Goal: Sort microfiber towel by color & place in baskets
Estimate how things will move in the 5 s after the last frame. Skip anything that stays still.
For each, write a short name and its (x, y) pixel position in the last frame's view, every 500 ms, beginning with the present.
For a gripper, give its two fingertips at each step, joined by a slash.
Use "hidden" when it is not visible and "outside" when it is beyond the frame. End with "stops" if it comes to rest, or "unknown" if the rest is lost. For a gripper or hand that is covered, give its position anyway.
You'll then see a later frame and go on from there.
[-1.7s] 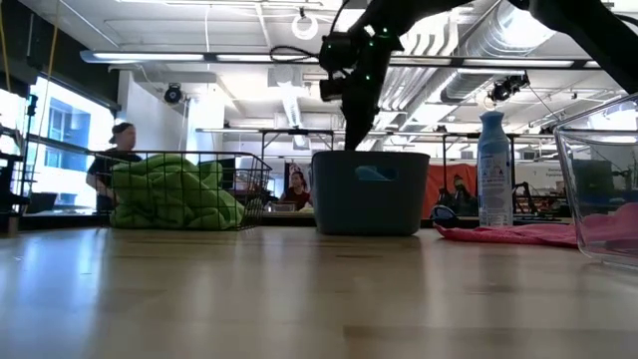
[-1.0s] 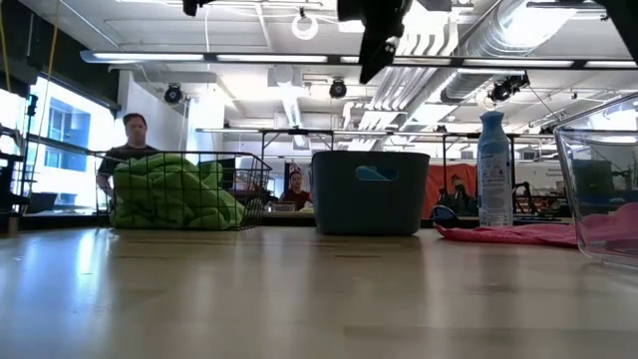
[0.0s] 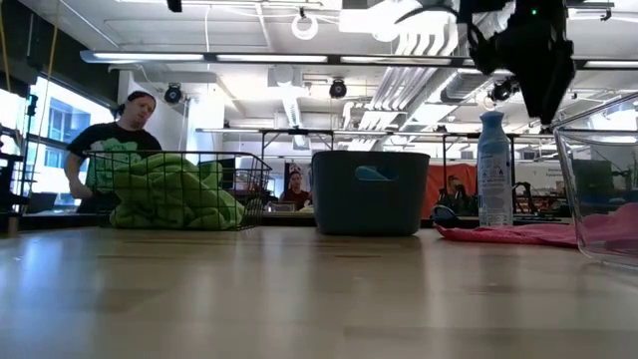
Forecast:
pink microfiber towel: (550, 231) (550, 231) (550, 231) (550, 231) (560, 231) (538, 191) (470, 104) (501, 23) (593, 6) (631, 57) (634, 129)
robot's right gripper: (533, 116)/(545, 123) (542, 189)/(564, 188) (550, 228)/(583, 223) (556, 245)/(593, 241) (580, 244)/(582, 244) (569, 197)/(569, 197) (465, 66)/(465, 66) outside outside outside outside

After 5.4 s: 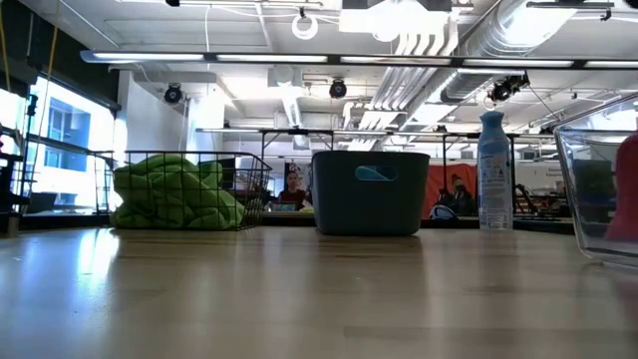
pink microfiber towel: (632, 187) (626, 195) (635, 217) (633, 220) stops
robot's right gripper: outside outside outside outside outside outside outside/(409, 42) outside/(298, 25) outside outside outside

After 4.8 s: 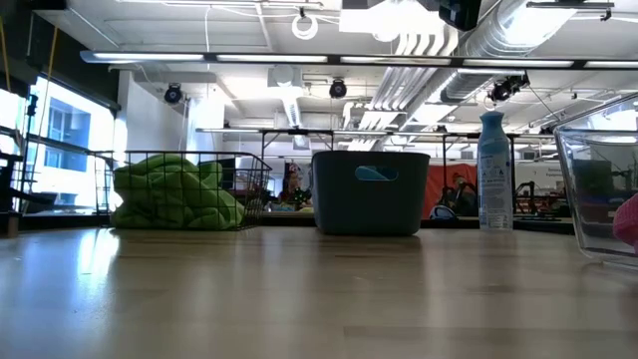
pink microfiber towel: hidden hidden hidden hidden hidden (10, 72) (126, 57) (319, 33) (513, 9) (591, 2) (628, 42)
robot's right gripper: outside outside/(396, 4) outside/(401, 18) outside/(400, 22) outside/(399, 24) outside/(400, 25) outside/(393, 13) outside outside outside outside

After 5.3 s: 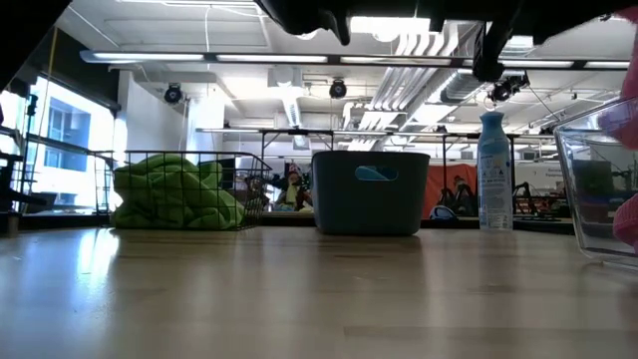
pink microfiber towel: (631, 222) (631, 229) (631, 234) stops
pink microfiber towel: (630, 100) (626, 150) (623, 183) (622, 193) (622, 198) stops
robot's left gripper: outside outside outside (564, 53)/outside (393, 34)/outside (346, 13)/outside (345, 17)/outside outside outside outside outside

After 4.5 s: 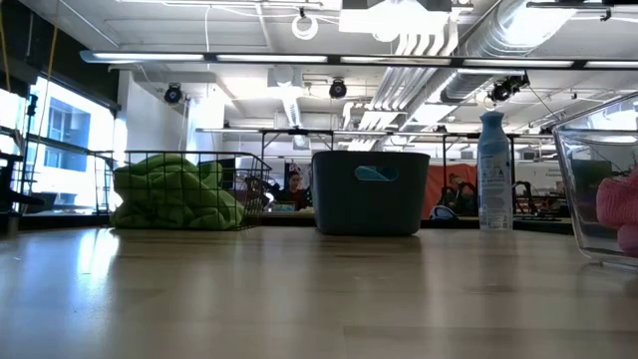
robot's left gripper: outside outside outside (207, 2)/outside (184, 30)/outside (173, 49)/(160, 13) (173, 55)/(163, 19) stops
robot's right gripper: outside outside (471, 2)/(471, 2) (431, 8)/(431, 8) outside outside outside (502, 9)/(502, 9) (500, 28)/(500, 28) (509, 39)/(509, 39) (507, 68)/(507, 68)

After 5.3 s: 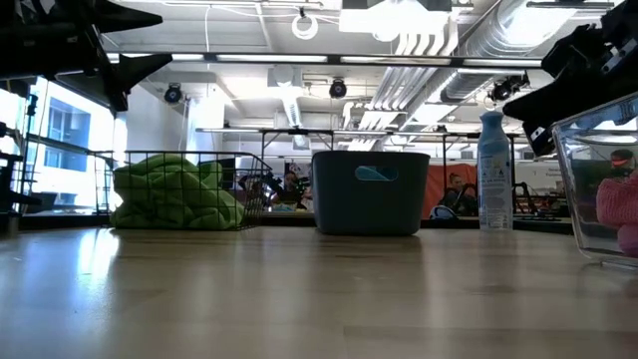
robot's left gripper: (174, 57)/(164, 23) (174, 80)/(168, 49) (173, 98)/(167, 71) (173, 98)/(167, 70) (173, 98)/(167, 70) (174, 93)/(166, 76) stops
robot's right gripper: (504, 109)/(504, 109) (504, 114)/(504, 114) (510, 80)/(510, 80) stops

